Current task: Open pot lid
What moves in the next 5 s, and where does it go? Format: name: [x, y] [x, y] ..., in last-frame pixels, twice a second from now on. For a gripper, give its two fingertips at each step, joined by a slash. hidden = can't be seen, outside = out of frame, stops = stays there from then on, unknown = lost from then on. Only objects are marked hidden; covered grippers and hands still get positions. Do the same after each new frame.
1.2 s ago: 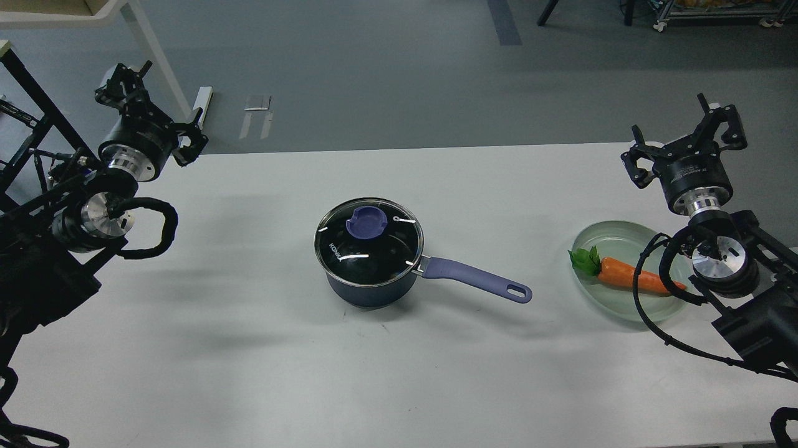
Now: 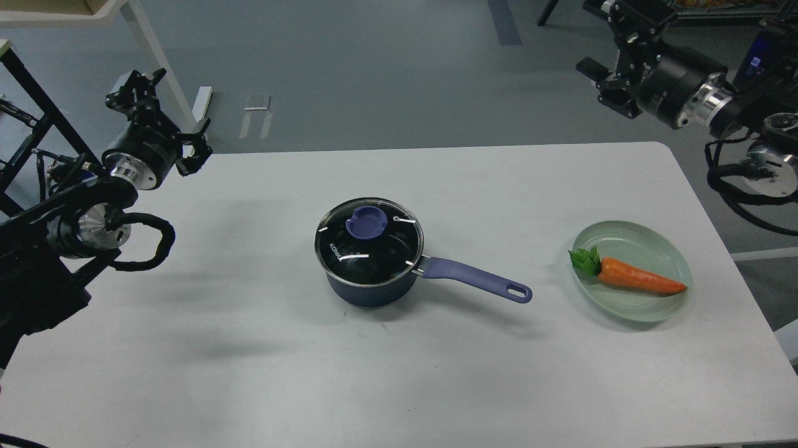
glass lid with purple knob: [369, 240] [369, 240] [370, 240] [372, 238] [370, 238] [365, 241] [363, 239] [360, 241] stops
blue saucepan with purple handle: [388, 258] [388, 258] [388, 257] [389, 255] [388, 256] [384, 258] [381, 257] [378, 258] stops
robot's left gripper: [158, 72]/[200, 117] [161, 70]/[203, 115] [134, 70]/[178, 115] [138, 70]/[181, 116] [159, 68]/[193, 117] [282, 77]/[276, 116] [401, 205]/[371, 172] [392, 233]/[364, 198] [384, 243]/[358, 207] [375, 241]/[348, 206] [372, 243]/[347, 211]
robot's right gripper: [581, 4]/[575, 61] [459, 195]/[496, 183] [461, 303]/[476, 274] [461, 299]/[476, 271] [466, 300]/[472, 289] [465, 300]/[470, 291] [461, 296]/[466, 287] [456, 296]/[461, 287] stops

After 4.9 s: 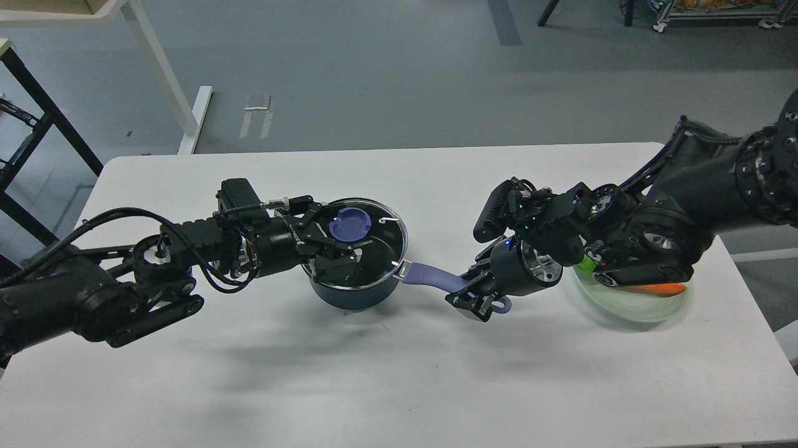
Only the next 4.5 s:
glass lid with purple knob: [354, 241] [300, 228] [227, 209] [168, 266] [171, 284] [178, 285] stops
robot's left gripper: [370, 244]/[344, 209] [369, 232]/[356, 216] [250, 193]/[235, 178] [186, 256]/[169, 243] [186, 272]/[154, 252] [176, 230]/[134, 216] [134, 90]/[114, 123] [171, 61]/[184, 110] [159, 52]/[195, 100] [175, 70]/[217, 113]
robot's right gripper: [452, 300]/[457, 290] [452, 300]/[457, 290] [456, 294]/[461, 285] [454, 295]/[459, 285] [456, 297]/[463, 282] [440, 280]/[465, 241] [458, 99]/[495, 89] outside/[602, 27] [688, 9]/[647, 65] [689, 71]/[632, 106]

